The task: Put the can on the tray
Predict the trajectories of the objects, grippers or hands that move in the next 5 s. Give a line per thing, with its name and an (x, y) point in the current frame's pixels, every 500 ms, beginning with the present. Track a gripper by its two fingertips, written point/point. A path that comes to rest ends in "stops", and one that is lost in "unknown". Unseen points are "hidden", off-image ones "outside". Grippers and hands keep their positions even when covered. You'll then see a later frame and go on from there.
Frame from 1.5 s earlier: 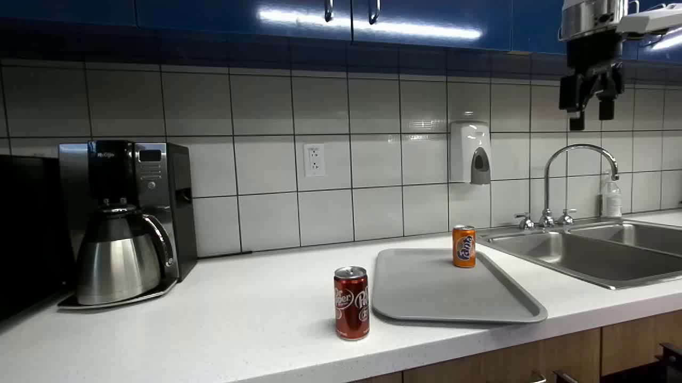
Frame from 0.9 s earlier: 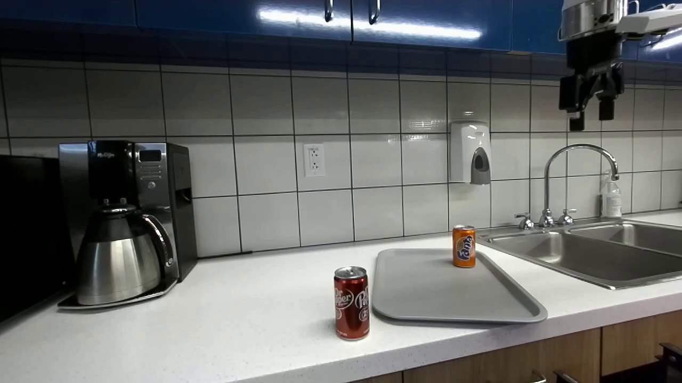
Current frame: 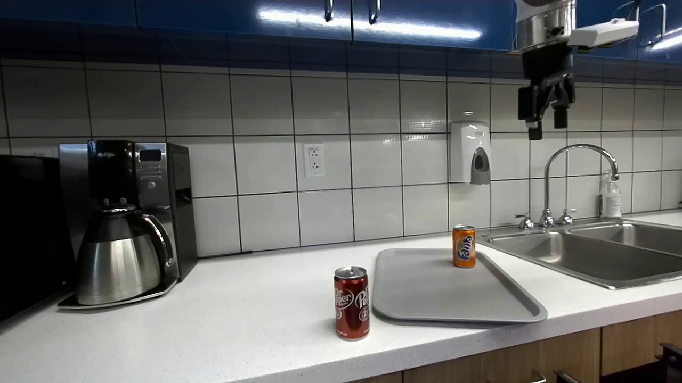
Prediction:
gripper: (559, 128)/(538, 139) (529, 142)/(509, 154) (504, 152)/(481, 165) (481, 160)/(455, 172) (452, 170)/(423, 179) (423, 176)/(395, 185) (400, 185)/(371, 194) (382, 195)/(352, 205) (367, 200)/(336, 208) (358, 214)/(329, 222) (354, 227)/(325, 238)

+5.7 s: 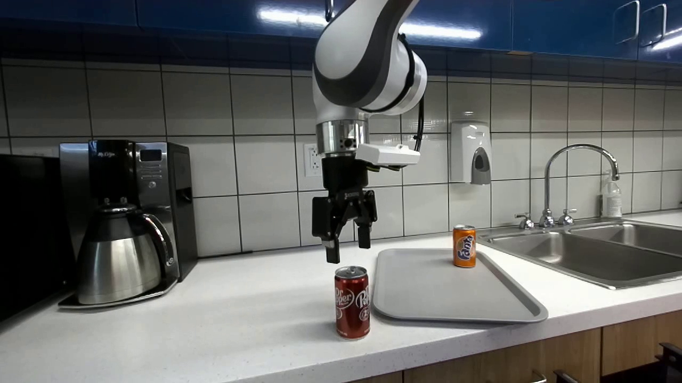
red Dr Pepper can: (352, 303) (352, 303) (352, 303) (352, 304) (352, 304) (352, 304) (352, 304) (352, 300) (348, 286) (344, 271) (352, 260)
gripper: (363, 247)/(337, 260) (362, 258)/(338, 274) (362, 274)/(340, 291) (364, 286)/(342, 305) (367, 292)/(345, 311) (366, 291)/(344, 310) (363, 289)/(342, 308) (358, 296)/(343, 309) (358, 295)/(343, 308) (351, 269)/(336, 280) (356, 253)/(341, 263)

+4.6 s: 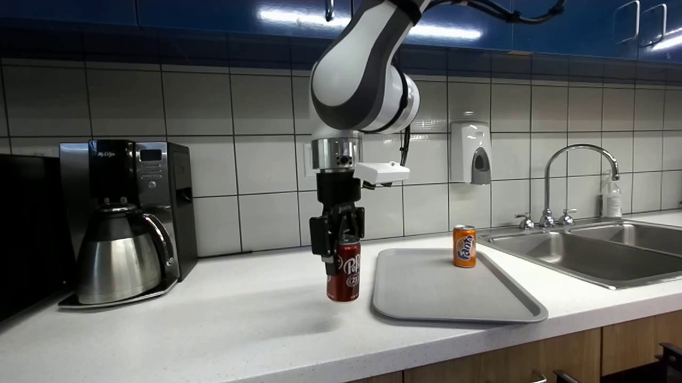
red Dr Pepper can: (343, 268) (354, 258) (372, 255) (394, 259) (415, 263) (428, 267) (432, 272) (436, 277) stops
gripper: (350, 264)/(335, 275) (359, 251)/(344, 261) (379, 252)/(364, 261) (400, 255)/(387, 265) (422, 258)/(408, 268) (436, 264)/(422, 274) (441, 265)/(425, 277) (444, 260)/(422, 275) (443, 243)/(420, 256) (438, 224)/(415, 236) (446, 207)/(422, 218)

